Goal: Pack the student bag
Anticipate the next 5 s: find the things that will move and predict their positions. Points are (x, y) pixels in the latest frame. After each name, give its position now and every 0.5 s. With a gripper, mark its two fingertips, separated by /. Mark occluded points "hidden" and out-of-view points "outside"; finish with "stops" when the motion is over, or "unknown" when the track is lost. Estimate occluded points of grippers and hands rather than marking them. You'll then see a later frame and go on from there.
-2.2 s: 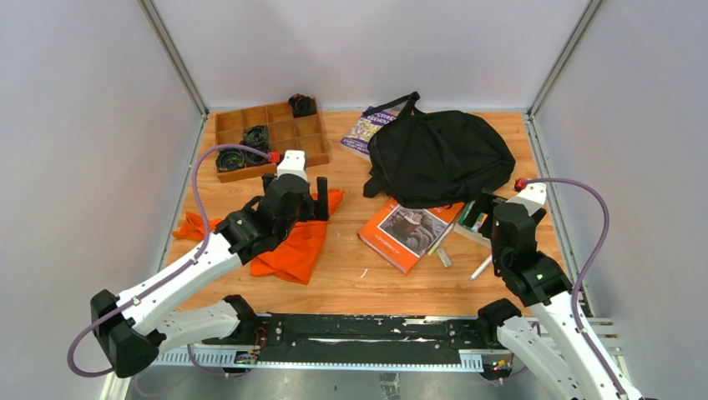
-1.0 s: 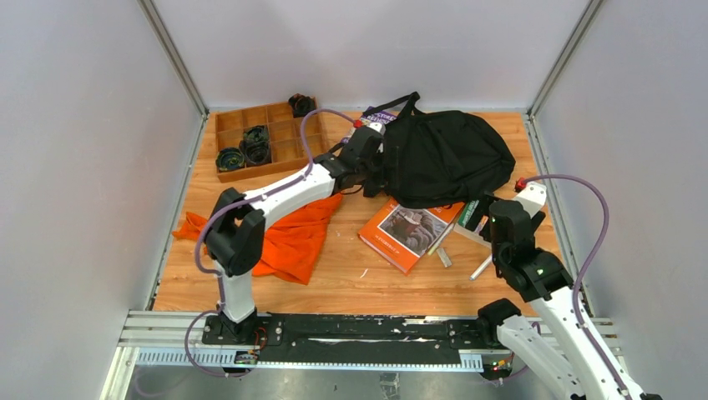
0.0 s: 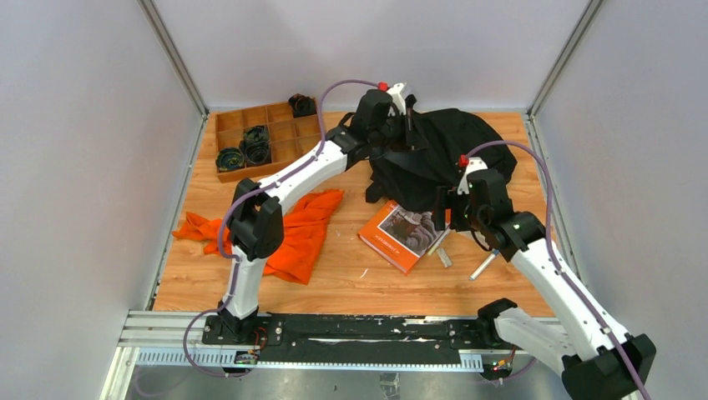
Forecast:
black backpack: (441, 158) (441, 159) (441, 159) (453, 150) (463, 138) (461, 140) (459, 144) stops
large orange book: (410, 223) (410, 223) (410, 223) (410, 223) (410, 223) (410, 223) (410, 223) (410, 223) (407, 221) (380, 235) (358, 250)
robot's left gripper: (428, 144)/(428, 144) (390, 143)/(413, 140) (368, 180)/(393, 174) (404, 150)/(404, 150) (423, 124)/(424, 124) (406, 143)/(416, 141) (372, 132)/(398, 130) (349, 208)/(373, 208) (347, 210)/(371, 210) (336, 208)/(362, 210) (335, 207)/(361, 209)
robot's right gripper: (433, 216)/(460, 214) (433, 215)/(461, 215) (432, 216)/(461, 217) (446, 219)/(478, 224) (448, 219)/(479, 223) (440, 221)/(470, 227) (424, 246)/(447, 256) (419, 241)/(429, 249) (421, 243)/(421, 243) (401, 254)/(401, 254) (381, 266)/(382, 266)

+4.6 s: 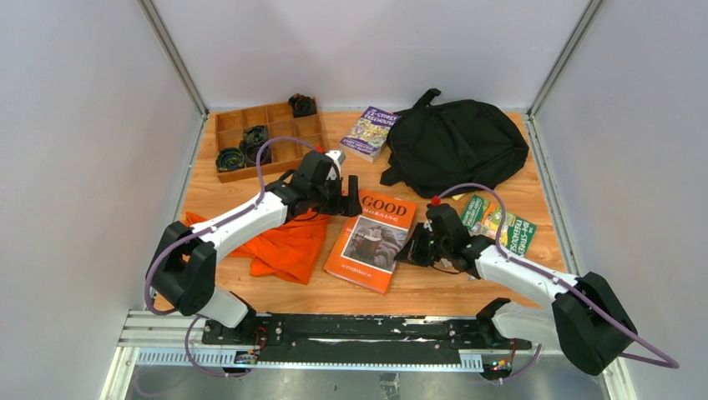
large orange book: (372, 241) (353, 253) (353, 253) (353, 252) (354, 252) (365, 253) (372, 254) (370, 254) (368, 252) (371, 242) (377, 230)
robot's left gripper: (336, 208)/(362, 210) (335, 204)/(361, 207) (315, 207)/(343, 208) (302, 237)/(329, 235) (317, 239)/(342, 238) (326, 239)/(350, 239) (333, 242)/(355, 244) (343, 245)/(363, 246) (344, 240)/(364, 242) (343, 217)/(366, 222) (310, 201)/(339, 201)
robot's right gripper: (396, 258)/(396, 258) (378, 262)/(387, 264) (393, 228)/(408, 229) (379, 249)/(393, 251) (377, 246)/(383, 248) (401, 251)/(401, 251) (397, 250)/(411, 259) (392, 249)/(402, 256) (397, 253)/(397, 253) (400, 243)/(400, 243) (409, 237)/(409, 237)

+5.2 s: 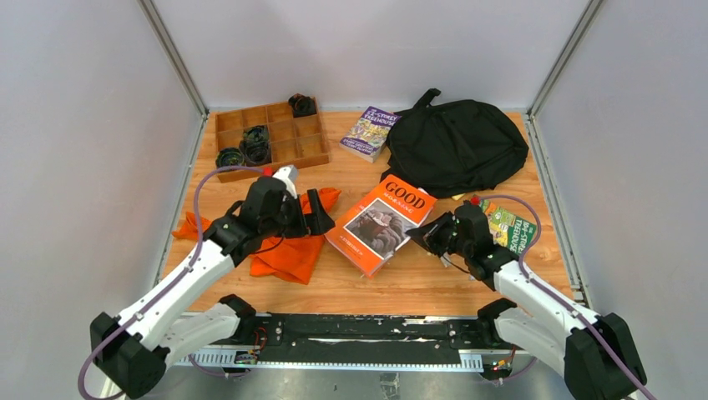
large orange book: (381, 225) (379, 208) (373, 202) (370, 205) (345, 178) (319, 148) (317, 150) (314, 151) (338, 164) (341, 170) (344, 166)
robot's left gripper: (306, 225)/(333, 221) (328, 241)/(344, 226) (337, 235)/(347, 219) (338, 231)/(348, 217) (343, 204)/(345, 200) (298, 157)/(301, 153) (291, 160)/(295, 156) (294, 162)/(298, 158) (324, 174)/(327, 171) stops
robot's right gripper: (408, 233)/(408, 233) (406, 218)/(406, 218) (400, 210)/(400, 210) (397, 212)/(397, 212) (393, 217)/(398, 226) (417, 170)/(436, 172) (394, 170)/(414, 163) (404, 167)/(404, 167) (410, 146)/(410, 146) (408, 168)/(417, 165) (409, 163)/(409, 163)

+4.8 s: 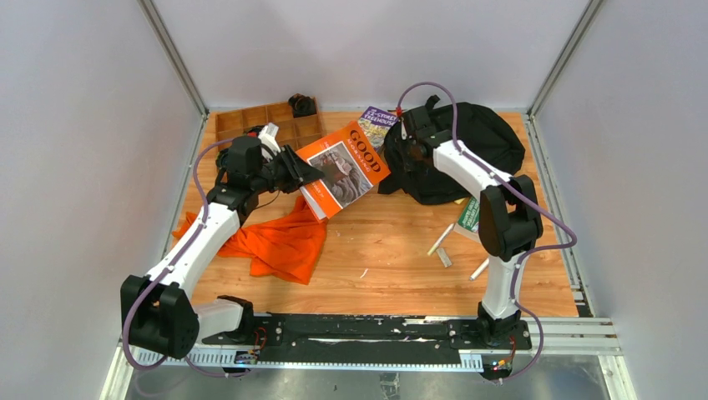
black backpack: (455, 151) (455, 152) (454, 155) (448, 158) stops
large orange book: (341, 170) (351, 159) (382, 151) (405, 154) (420, 156) (432, 153) (435, 156) stops
robot's left gripper: (320, 176)/(323, 174) (327, 165)/(330, 162) (359, 153)/(362, 149) (387, 157)/(391, 153) (410, 153)/(414, 149) (429, 147)/(432, 143) (429, 155)/(437, 144) (420, 166)/(433, 151) (421, 164)/(427, 158) (429, 153)/(432, 150) (418, 167)/(430, 156)
robot's right gripper: (409, 166)/(412, 166) (419, 150)/(419, 150) (429, 133)/(429, 133) (429, 128)/(429, 128) (423, 125)/(423, 125) (418, 130)/(418, 130) (418, 134)/(418, 134) (423, 136)/(423, 136) stops

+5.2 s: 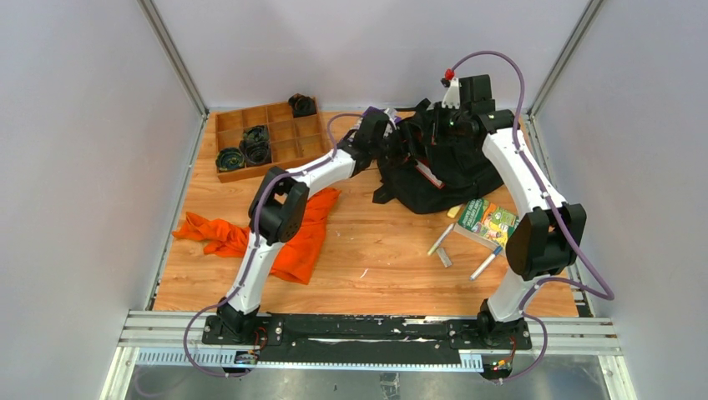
robot's left gripper: (417, 165)/(431, 156) (408, 166)/(424, 167) (397, 170)/(411, 177) (399, 169)/(412, 179) (405, 179)/(409, 183) (412, 191)/(412, 191) (418, 198)/(418, 198) (422, 187)/(422, 187) (418, 188)/(418, 188) (426, 172)/(426, 172) (411, 160)/(414, 164)
robot's right gripper: (422, 141)/(422, 141) (425, 141)/(425, 141) (426, 141)/(426, 141) (426, 142)/(426, 142) (427, 143)/(427, 143) (436, 137)/(436, 137) (454, 129)/(454, 129) (482, 135)/(482, 135) (483, 139)/(483, 139) (482, 136)/(482, 136) (476, 124)/(487, 132)

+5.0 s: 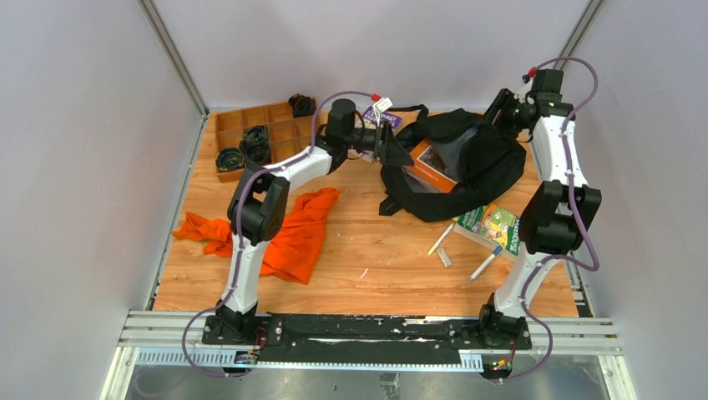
purple paperback book: (370, 133) (370, 133) (370, 133) (368, 135) (366, 138) (363, 141) (361, 158) (358, 197) (359, 251) stops
robot's left gripper: (410, 159)/(414, 162) (366, 141)/(384, 144) (356, 145)/(374, 154) (364, 143)/(381, 154) (363, 145)/(376, 153) (366, 151)/(366, 151) (356, 139)/(356, 139) (345, 190)/(345, 190) (341, 244)/(354, 257) (325, 220)/(349, 229) (339, 229)/(361, 237)
robot's right gripper: (475, 124)/(488, 133) (498, 111)/(524, 121) (467, 129)/(491, 136) (453, 134)/(477, 139) (447, 137)/(470, 143) (441, 137)/(463, 142) (435, 149)/(457, 153) (432, 171)/(453, 174) (423, 207)/(444, 212) (386, 254)/(405, 265) (376, 241)/(387, 251)

